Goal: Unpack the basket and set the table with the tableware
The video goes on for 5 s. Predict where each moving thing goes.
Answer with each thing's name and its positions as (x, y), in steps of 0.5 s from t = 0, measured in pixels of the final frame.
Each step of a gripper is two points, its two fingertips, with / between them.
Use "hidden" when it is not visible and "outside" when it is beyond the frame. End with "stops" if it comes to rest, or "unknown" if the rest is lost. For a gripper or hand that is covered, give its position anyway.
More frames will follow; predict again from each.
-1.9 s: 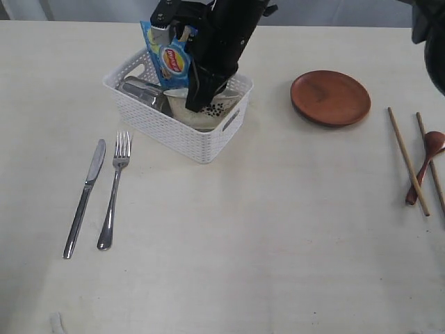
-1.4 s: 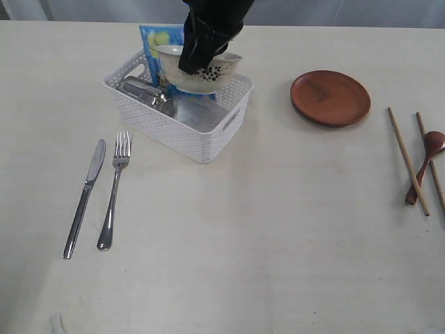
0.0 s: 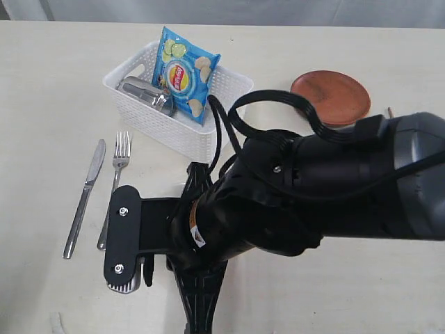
blue bag of chips: (184, 75) (184, 75) (184, 75) (184, 75) (184, 75) (184, 75) (196, 39) (263, 42) (333, 60) (332, 77) (336, 82)
robot's right gripper: (176, 259)/(176, 255) (186, 278)/(188, 245) (161, 261)/(167, 221) (141, 119)/(163, 91) (204, 15)/(229, 1) (199, 56)/(227, 49) (217, 45)/(218, 45) outside (363, 51)/(364, 51) (370, 75)/(374, 78) (376, 40)/(397, 52)

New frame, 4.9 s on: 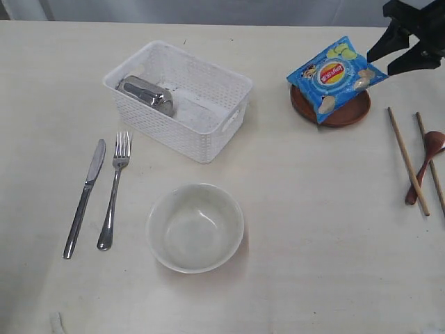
blue bag of chips: (335, 79) (338, 89) (338, 89) (338, 89) (338, 89) (338, 89) hidden (338, 89) stops
steel cup: (146, 96) (146, 96) (146, 96) (146, 96) (146, 96) (150, 95) (173, 89) (205, 81) (223, 59) (215, 31) (163, 23)
white plastic basket: (179, 101) (179, 101) (179, 101) (179, 101) (179, 101) (179, 103) (184, 101) (192, 95) (214, 83) (227, 75) (227, 75)
robot's right gripper: (368, 57)/(389, 71) outside/(391, 9) (195, 39)/(213, 34) (135, 64)/(159, 46) (133, 93)/(157, 70) (138, 111)/(161, 86) (144, 97)/(167, 70) (185, 90)/(211, 66) (232, 77)/(260, 54) (193, 29)/(226, 11) (116, 32)/(160, 6)

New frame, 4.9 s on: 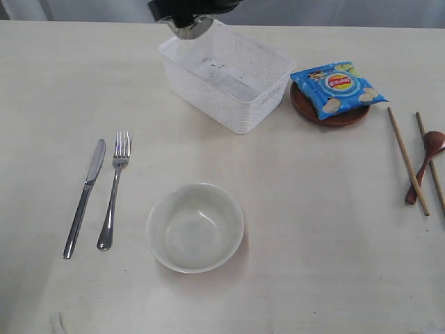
steel cup: (188, 18) (63, 43) (78, 58) (93, 72) (108, 87) (99, 76) (90, 66) (84, 68) (71, 73) (74, 77) (84, 76)
robot's left gripper: outside outside outside outside outside outside outside outside outside (4, 13)/(4, 13) (23, 54)/(59, 42)
robot's right gripper: (156, 17)/outside (51, 57)/(99, 39) (82, 71)/(122, 59) (94, 92)/(129, 79) (96, 95)/(130, 81) (99, 99)/(132, 85) (90, 68)/(125, 57) (69, 76)/(101, 58) (73, 103)/(96, 71) (64, 106)/(79, 62) (98, 90)/(111, 52)

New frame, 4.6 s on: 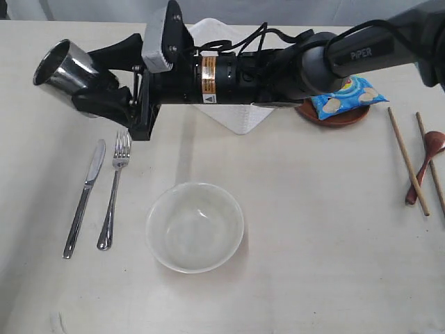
steel cup: (75, 78) (87, 75) (91, 66) (85, 47) (87, 54) (87, 52) (90, 55) (94, 59) (107, 69) (112, 77) (113, 85)
robot's left gripper: outside (29, 54)/(61, 43) (38, 52)/(69, 40) (57, 54)/(72, 47) (64, 53)/(67, 52) (64, 53)/(67, 52) (66, 46)/(69, 45) (69, 62)/(72, 61) (89, 71)/(93, 71) (98, 73)/(101, 73) (92, 81)/(95, 81)
robot's right gripper: (77, 99)/(92, 58) (98, 94)/(110, 56) (96, 93)/(109, 57) (86, 66)/(101, 29) (87, 71)/(103, 39) (87, 71)/(106, 40) (93, 56)/(129, 14) outside (99, 54)/(134, 29) outside outside

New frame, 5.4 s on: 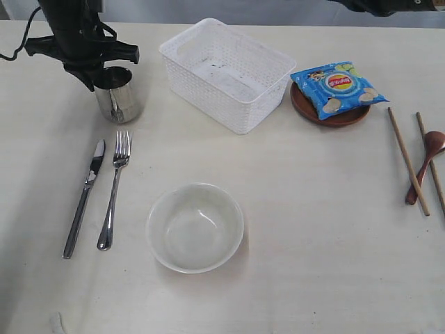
robot's left gripper: (95, 90)/(99, 90) (83, 72)/(108, 73) outside outside outside (13, 109)/(13, 109) (15, 108)/(15, 108) (34, 123)/(34, 123) (34, 120)/(34, 120) stops
robot's right gripper: outside outside outside outside (345, 40)/(345, 40) (401, 94)/(401, 94) (390, 100)/(390, 100) (420, 154)/outside (414, 164)/(432, 168) (431, 162)/outside (417, 166)/(432, 174)

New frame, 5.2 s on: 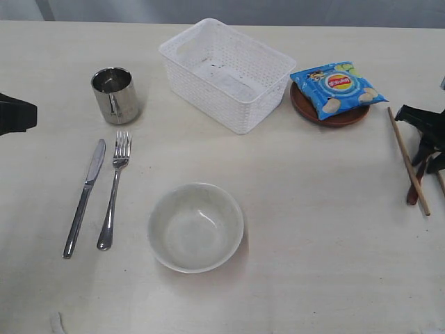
red-brown wooden spoon: (423, 166) (431, 145) (410, 106) (342, 113) (300, 161) (259, 210) (233, 239) (231, 240) (228, 240) stops
wooden chopstick: (409, 161) (402, 151) (382, 136) (368, 132) stops
robot's right gripper: (415, 165)/(431, 173) (427, 155)/(433, 157) outside (283, 134)/(289, 131) (226, 209)/(230, 204) (229, 235)/(234, 230) (204, 234)/(225, 213) (201, 214)/(209, 207) (167, 246)/(167, 246) (192, 318)/(192, 318) (188, 295)/(188, 295)

